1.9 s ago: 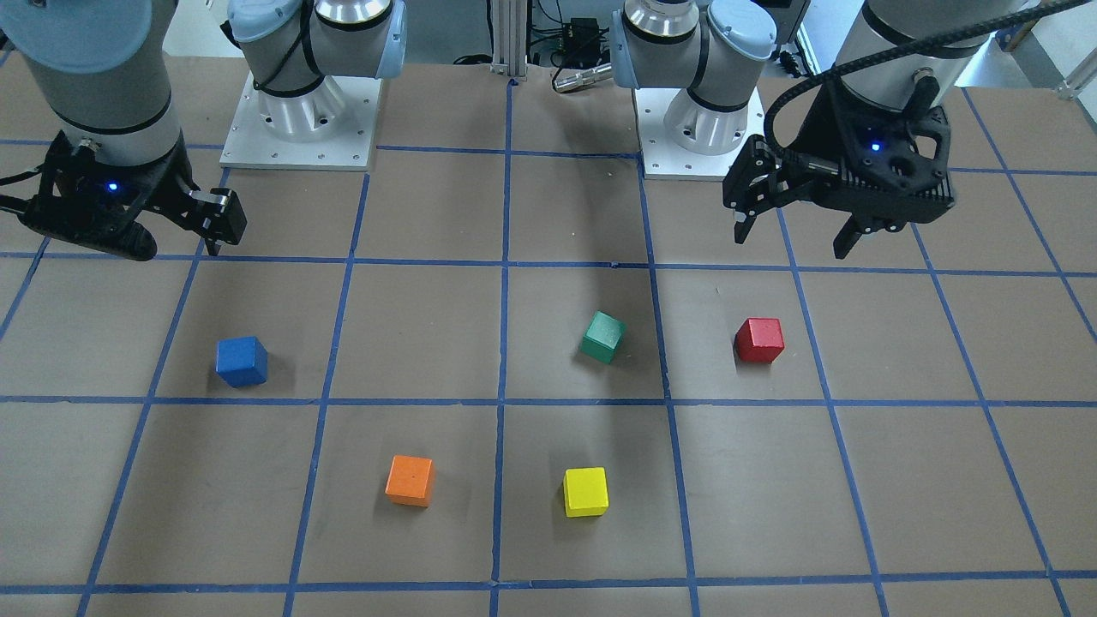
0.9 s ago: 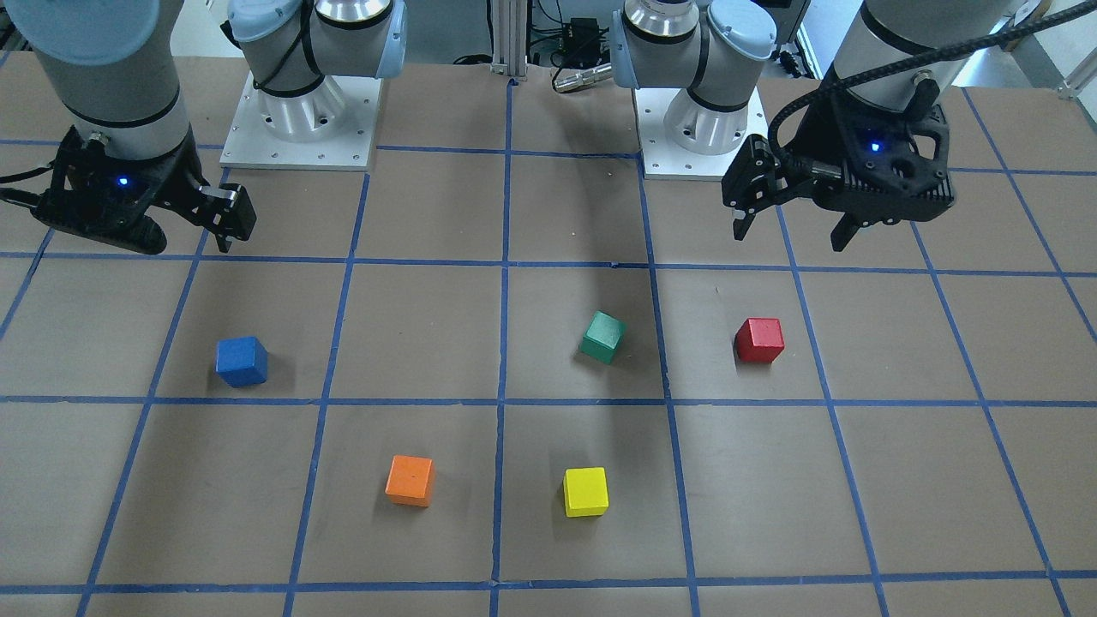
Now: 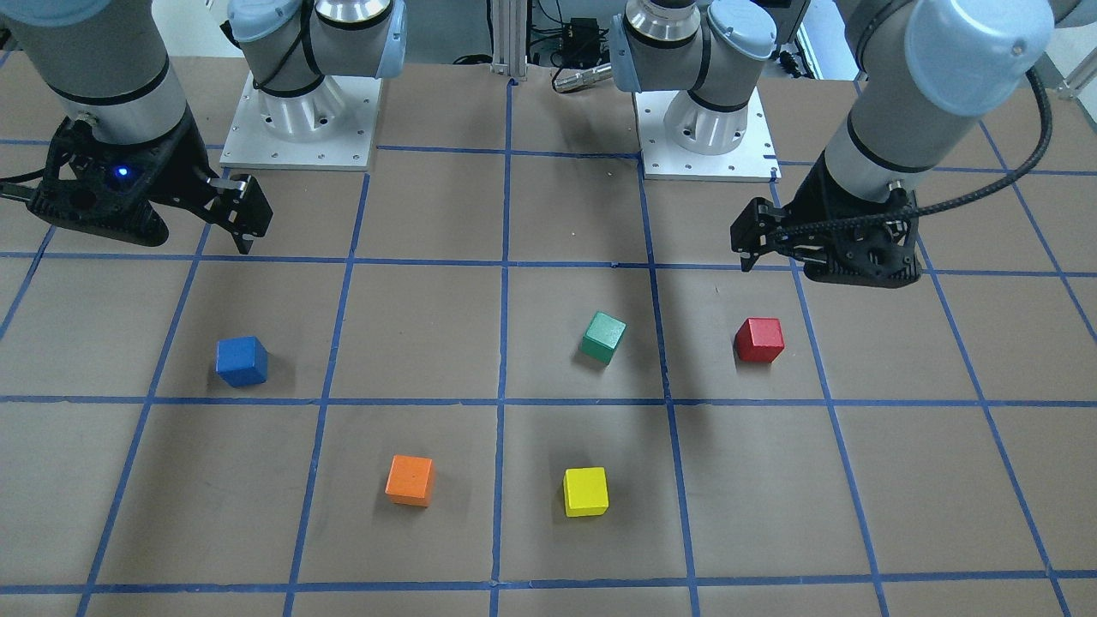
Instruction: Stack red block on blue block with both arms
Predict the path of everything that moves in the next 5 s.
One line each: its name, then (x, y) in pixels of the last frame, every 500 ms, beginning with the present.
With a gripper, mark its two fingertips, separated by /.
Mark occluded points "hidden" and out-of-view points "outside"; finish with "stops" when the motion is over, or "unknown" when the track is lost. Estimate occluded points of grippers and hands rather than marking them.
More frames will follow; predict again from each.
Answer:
red block: (759, 339) (759, 339) (763, 344) (767, 349) (765, 357) (655, 359) (546, 362) (511, 394) stops
robot's left gripper: (824, 271)/(747, 265) (807, 321)/(744, 315) (798, 336)/(741, 330) (790, 345)/(743, 340) (786, 359)/(751, 355) (674, 371)/(635, 370) (564, 369)/(526, 367) (531, 397)/(495, 395) (545, 399)/(483, 395) (659, 381)/(588, 368) (775, 311)/(695, 292)
robot's right gripper: (245, 247)/(156, 228) (238, 242)/(148, 222) (244, 243)/(155, 224) (281, 243)/(198, 230) (301, 242)/(220, 233) (285, 223)/(201, 211) (305, 209)/(224, 198) (308, 275)/(229, 264) (306, 292)/(227, 281) (308, 283)/(229, 272) (308, 269)/(230, 259)

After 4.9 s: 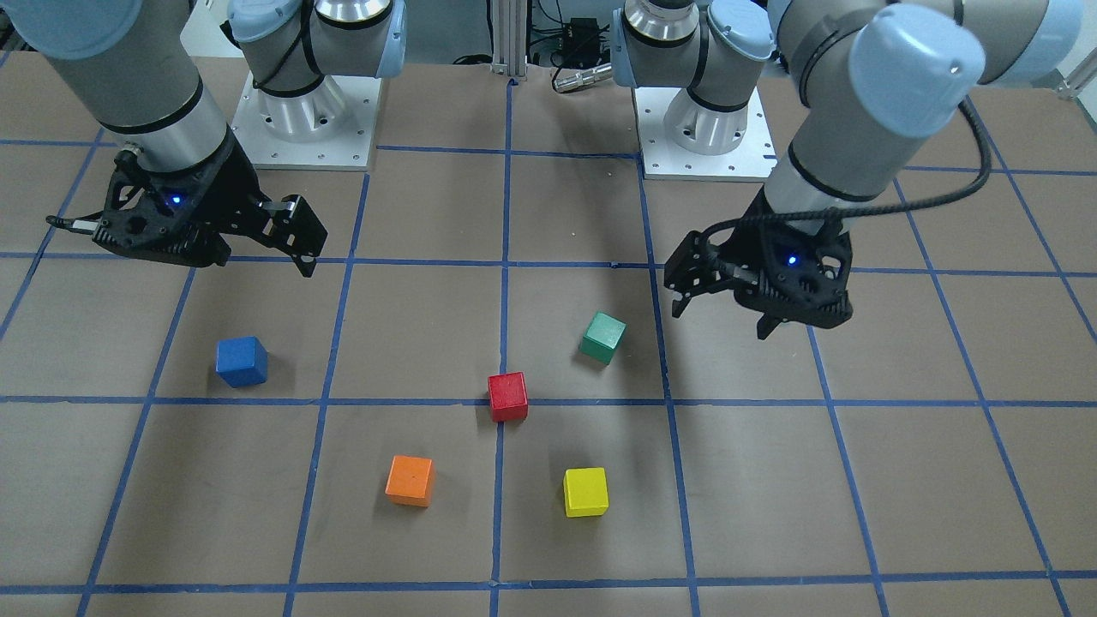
robot's left gripper: (752, 334)/(675, 314) (803, 264)/(719, 249) (808, 233)/(722, 219) stops
robot's right gripper: (309, 271)/(231, 260) (307, 267)/(229, 256) (323, 265)/(251, 254) (329, 256)/(258, 246) (335, 254)/(264, 245) (370, 268)/(300, 263) (455, 316)/(386, 315) (494, 351)/(427, 352) (527, 380)/(462, 380) (530, 395)/(468, 395) (535, 398)/(474, 398)

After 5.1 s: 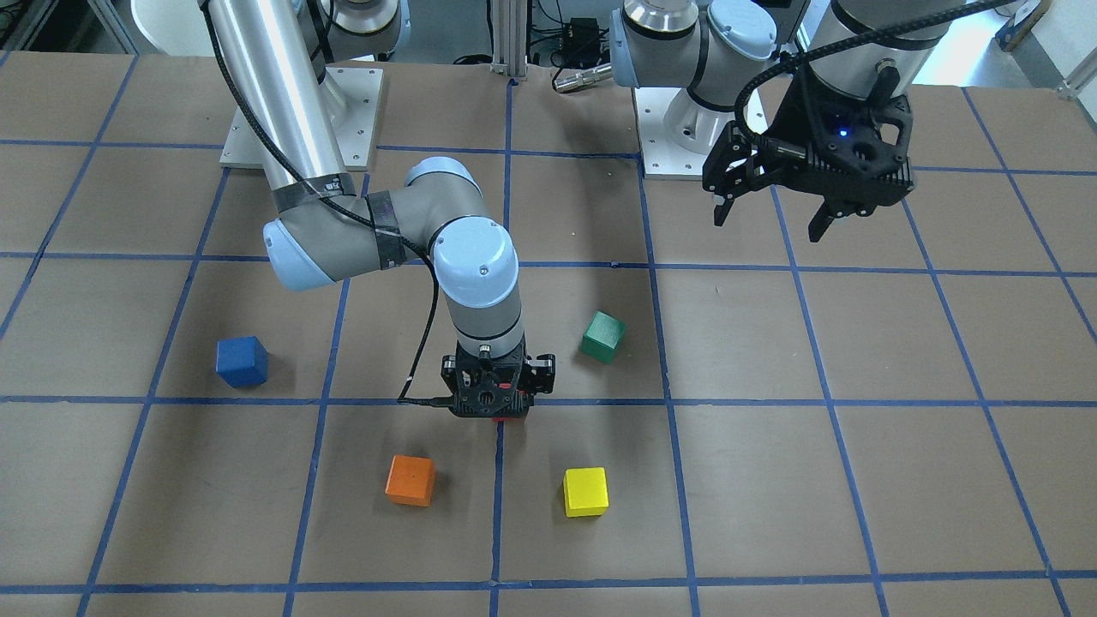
red block: (507, 396) (501, 396) (417, 365) (312, 351) (232, 360) (210, 362) (214, 360) (217, 355) (220, 350) stops
robot's right gripper: (533, 398)/(478, 398) (520, 398)/(484, 398) (457, 367)/(418, 363) (322, 349)/(279, 343) (250, 355)/(205, 354) (215, 374)/(171, 377) (237, 360)/(196, 364) (245, 351)/(205, 356) stops

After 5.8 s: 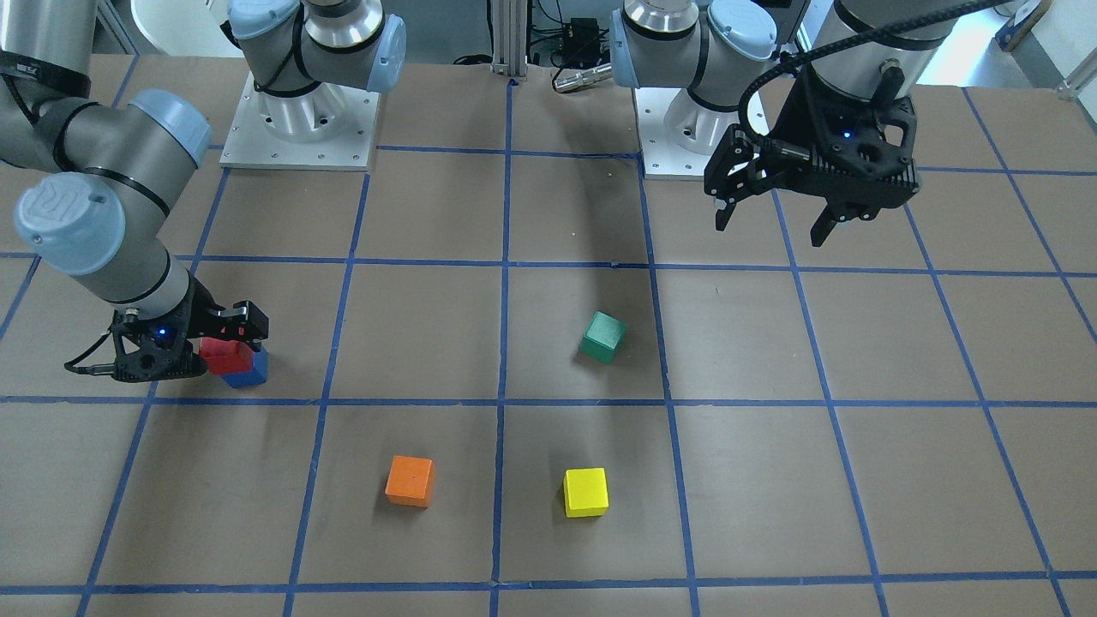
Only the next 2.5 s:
robot's right gripper: (256, 348)/(199, 354) (245, 334)/(174, 341) (212, 288)/(128, 295) (270, 249)/(183, 254) (309, 236)/(223, 237) (331, 230)/(245, 232)

